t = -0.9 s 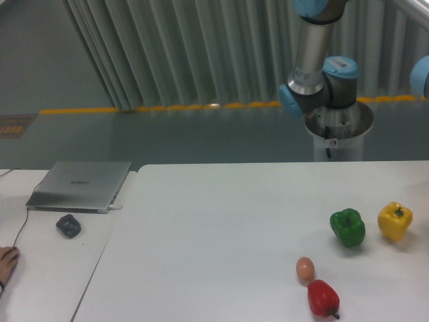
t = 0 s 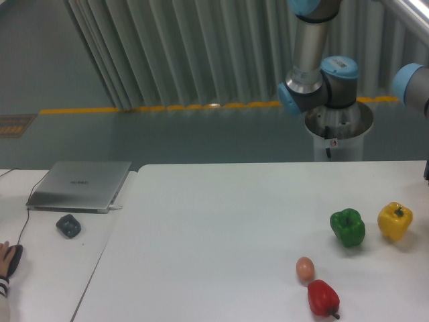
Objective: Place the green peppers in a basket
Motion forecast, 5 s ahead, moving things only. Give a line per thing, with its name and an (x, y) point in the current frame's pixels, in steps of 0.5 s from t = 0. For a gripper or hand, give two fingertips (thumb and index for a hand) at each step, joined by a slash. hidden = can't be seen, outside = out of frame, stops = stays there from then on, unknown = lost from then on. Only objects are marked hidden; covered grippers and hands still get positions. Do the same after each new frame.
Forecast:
human hand: (0, 255)/(1, 243) outside outside outside outside (0, 252)/(9, 243) (0, 256)/(7, 247) stops
gripper: outside outside outside/(416, 203) outside/(398, 206) (417, 216)/(385, 191) (412, 211)/(381, 187) (406, 211)/(377, 186) (395, 212)/(369, 186) (376, 220)/(351, 194) (368, 228)/(346, 202) (362, 235)/(342, 208)

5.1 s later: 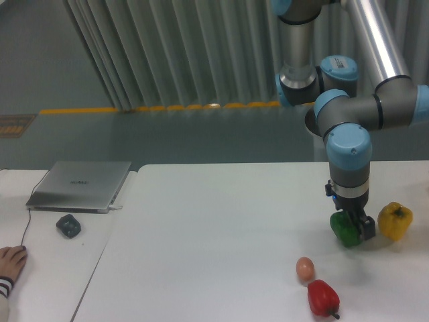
green bell pepper: (348, 227) (354, 225) (361, 222) (378, 210) (384, 202) (399, 192) (422, 182) hidden hidden hidden hidden
yellow bell pepper: (395, 221) (395, 221) (395, 221) (399, 220) (420, 217) stops
gripper: (361, 235)/(340, 208) (357, 233)/(345, 216) (364, 224)/(354, 212) (385, 211)/(375, 198) (394, 201)/(384, 188) (396, 196)/(385, 183) outside/(427, 170) outside outside outside outside

